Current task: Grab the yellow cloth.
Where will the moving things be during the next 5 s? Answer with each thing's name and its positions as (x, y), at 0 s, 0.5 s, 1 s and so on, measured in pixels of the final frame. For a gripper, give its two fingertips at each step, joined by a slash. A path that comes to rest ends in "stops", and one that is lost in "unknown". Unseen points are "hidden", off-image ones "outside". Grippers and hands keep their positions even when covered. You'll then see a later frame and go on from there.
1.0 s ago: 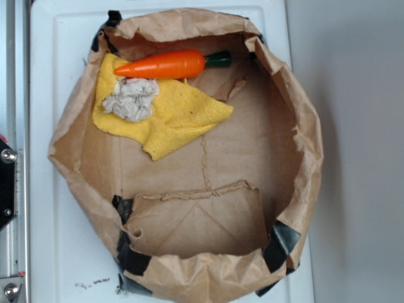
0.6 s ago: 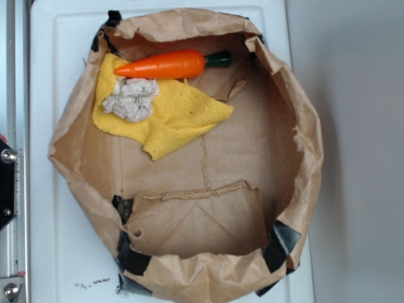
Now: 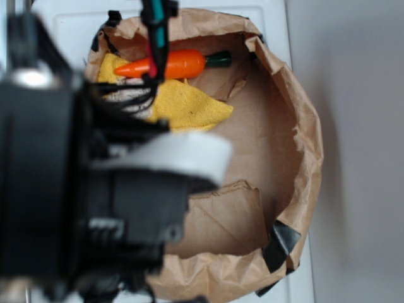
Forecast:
yellow cloth: (157, 110) (157, 110) (157, 110) (157, 110) (157, 110) (157, 110) (157, 110) (157, 110) (156, 109) (155, 108) (146, 107)
robot gripper: (95, 193)/(148, 199) (68, 84)/(119, 96) (110, 63)/(161, 74) (204, 88)/(253, 108) (225, 96)/(274, 117) (188, 101)/(238, 123) (151, 106)/(202, 129) (141, 109)/(194, 127) (144, 111)/(188, 122) (154, 114)/(177, 118) (143, 120)/(155, 122)

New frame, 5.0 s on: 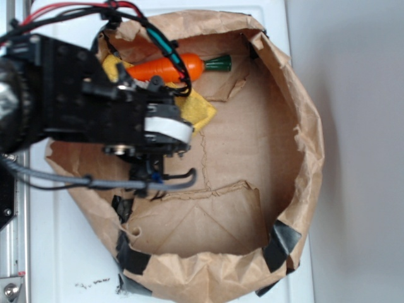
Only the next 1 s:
yellow cloth: (146, 107) (167, 113) (196, 104)
robot gripper: (143, 120)/(155, 122) (168, 115)/(183, 118) (193, 105)/(210, 108)

